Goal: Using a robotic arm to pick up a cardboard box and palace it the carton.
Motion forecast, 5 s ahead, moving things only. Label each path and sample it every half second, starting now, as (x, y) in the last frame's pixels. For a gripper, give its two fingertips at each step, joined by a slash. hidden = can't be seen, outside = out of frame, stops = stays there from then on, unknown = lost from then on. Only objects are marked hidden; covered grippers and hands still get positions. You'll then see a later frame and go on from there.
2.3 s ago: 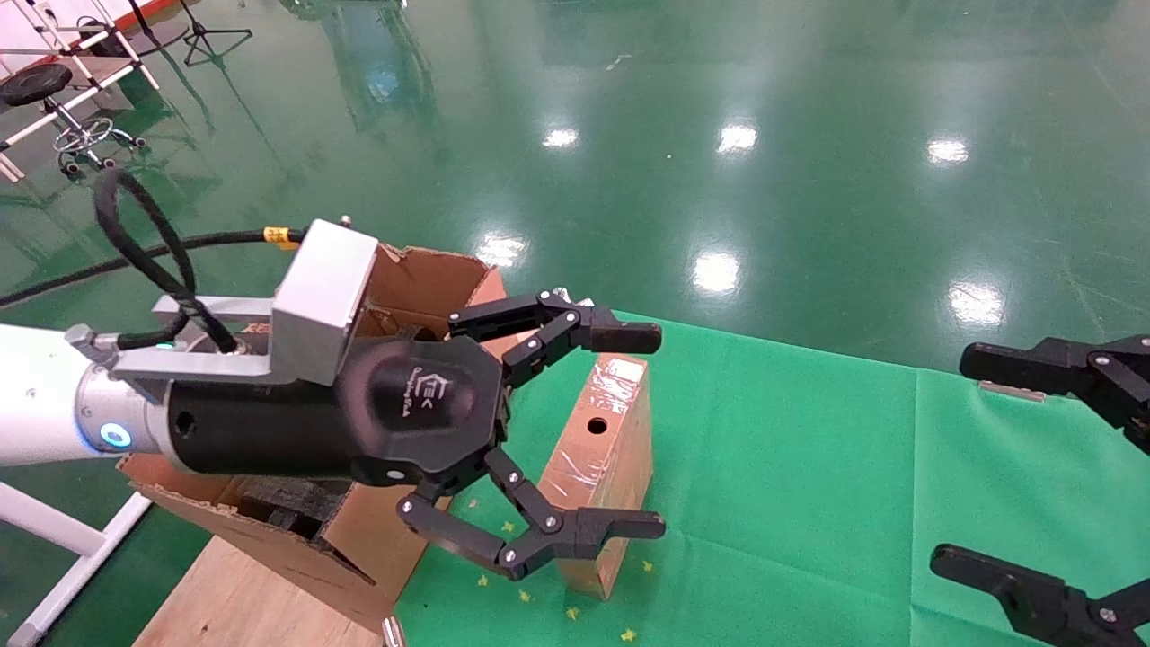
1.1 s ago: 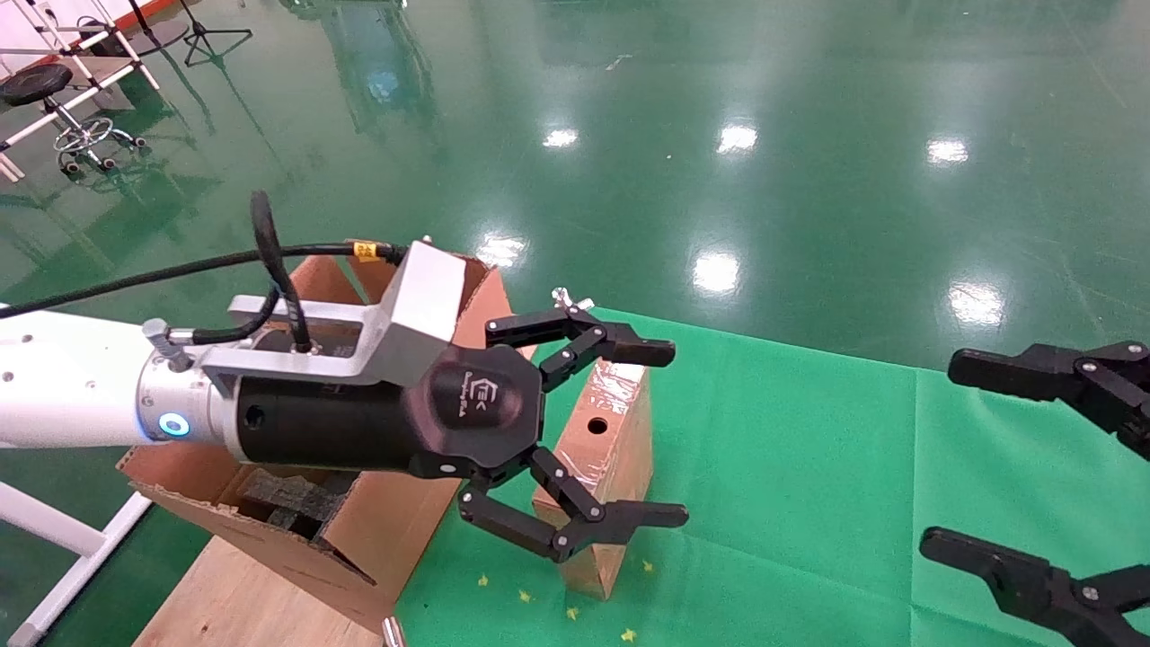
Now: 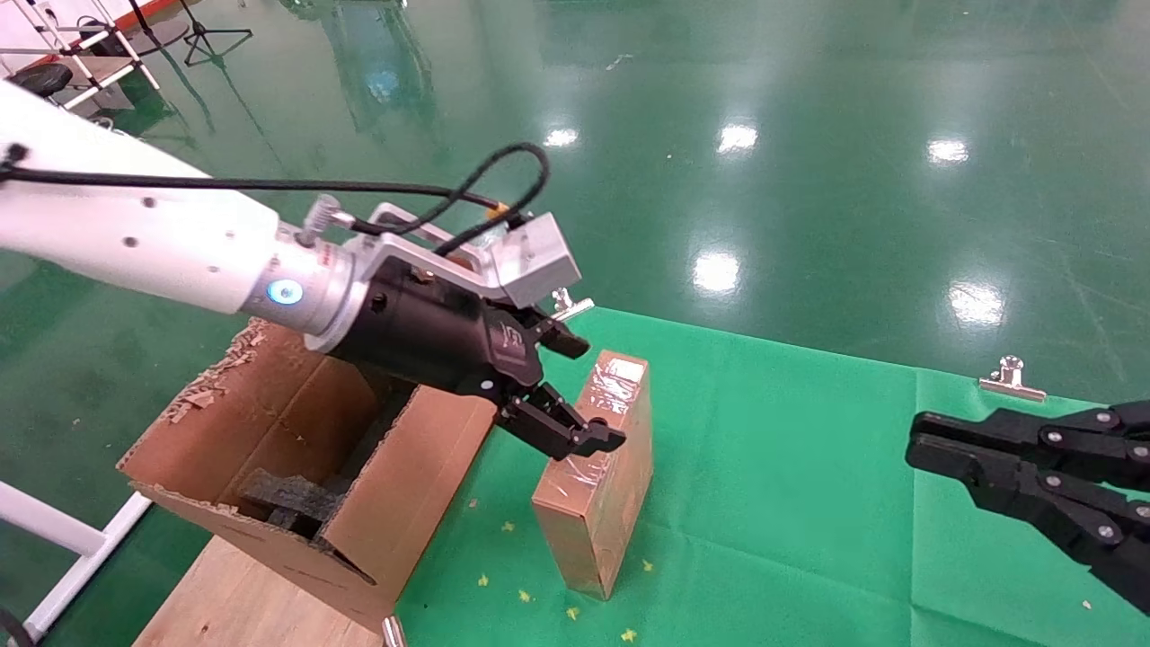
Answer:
small taped cardboard box: (595, 473) (595, 473) (595, 473) (595, 473) (595, 473) (595, 473) (574, 440) (538, 358) (398, 272) (289, 280) (273, 366)
robot's left gripper: (624, 435)/(601, 357) (632, 437)/(591, 375) (639, 428)/(587, 377) (655, 429)/(602, 378) (657, 438)/(605, 386) (657, 435)/(609, 388) (644, 414)/(615, 386) (583, 304)/(566, 288) (425, 157)/(409, 141) (322, 234)/(308, 219) (302, 310)/(289, 296)
robot's right gripper: (1086, 511)/(1090, 478) (1086, 499)/(1087, 489) (1086, 499)/(1087, 489) (1086, 499)/(1087, 489) (1086, 500)/(1087, 488) (1087, 521)/(1094, 470) (1106, 571)/(1120, 439) (1135, 613)/outside (1143, 623)/outside stops

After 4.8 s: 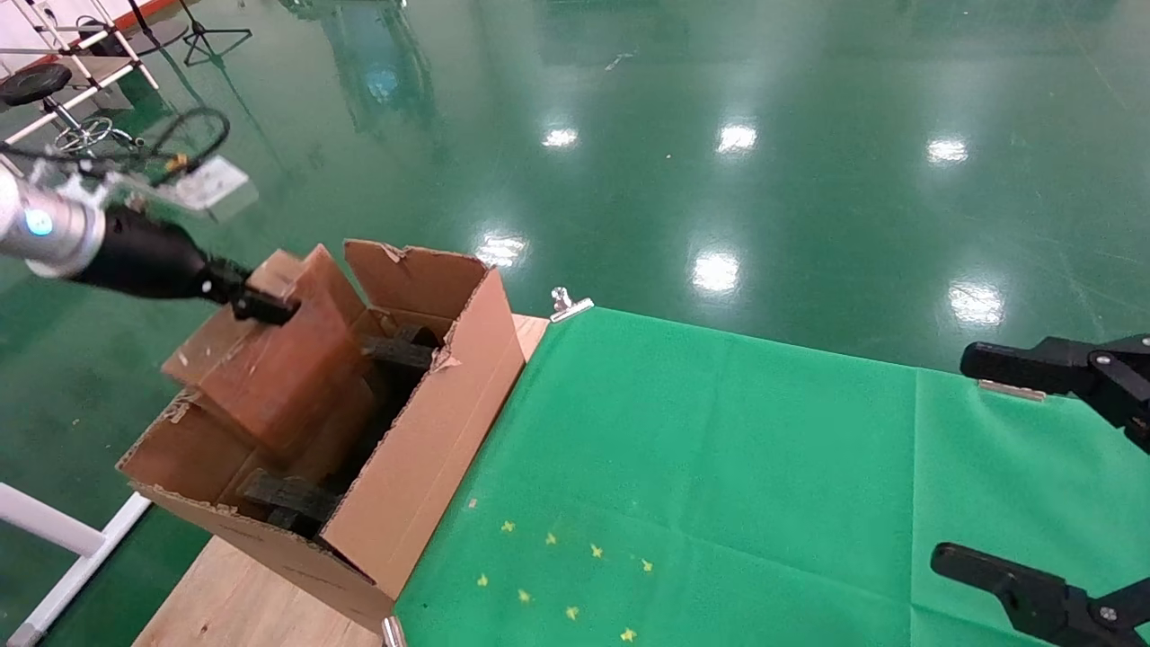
small taped cardboard box: (271, 356) (275, 381) (276, 405) (283, 417) (292, 426) (316, 439) (345, 451) (345, 451) (345, 451) (345, 451) hidden
robot's left gripper: (308, 291)/(294, 278) (296, 319)/(282, 306) (290, 352)/(276, 341) (303, 403)/(291, 393) (307, 409)/(294, 398) (329, 363)/(306, 346) (348, 282)/(310, 254) (376, 270)/(334, 235) (463, 272)/(428, 229) (545, 299)/(517, 238) (616, 374)/(599, 278)

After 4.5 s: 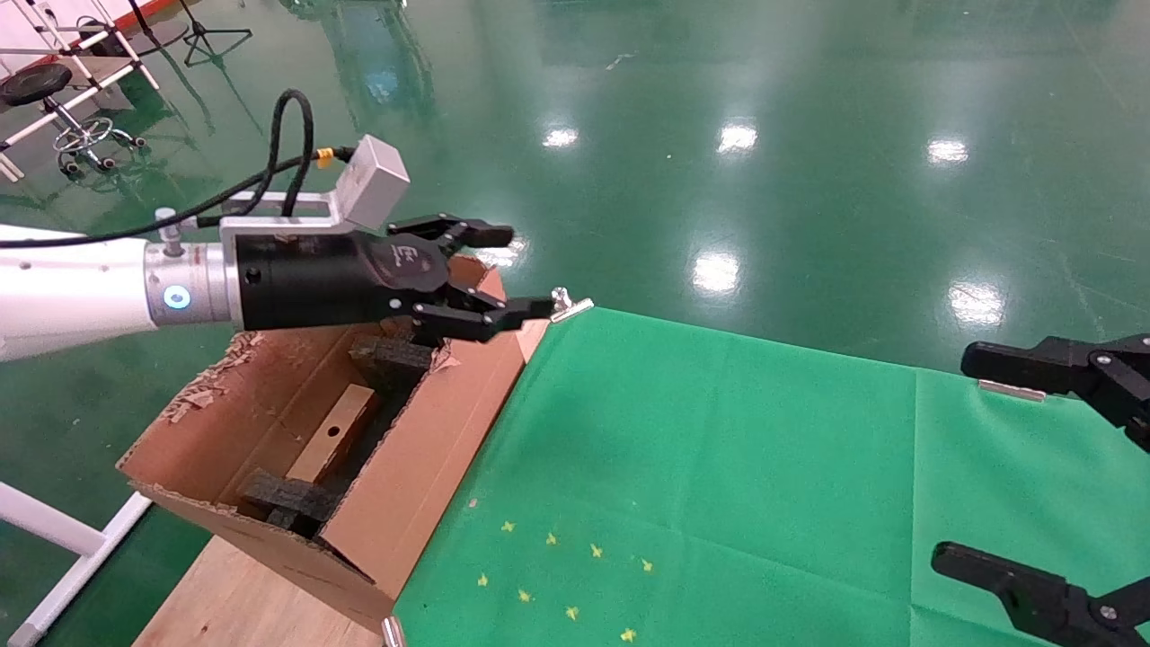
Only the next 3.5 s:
robot's left gripper: (545, 299)/(517, 238) (616, 374)/(599, 278) (656, 519)/(657, 359) (656, 526)/(658, 362) (655, 513)/(655, 356) stops

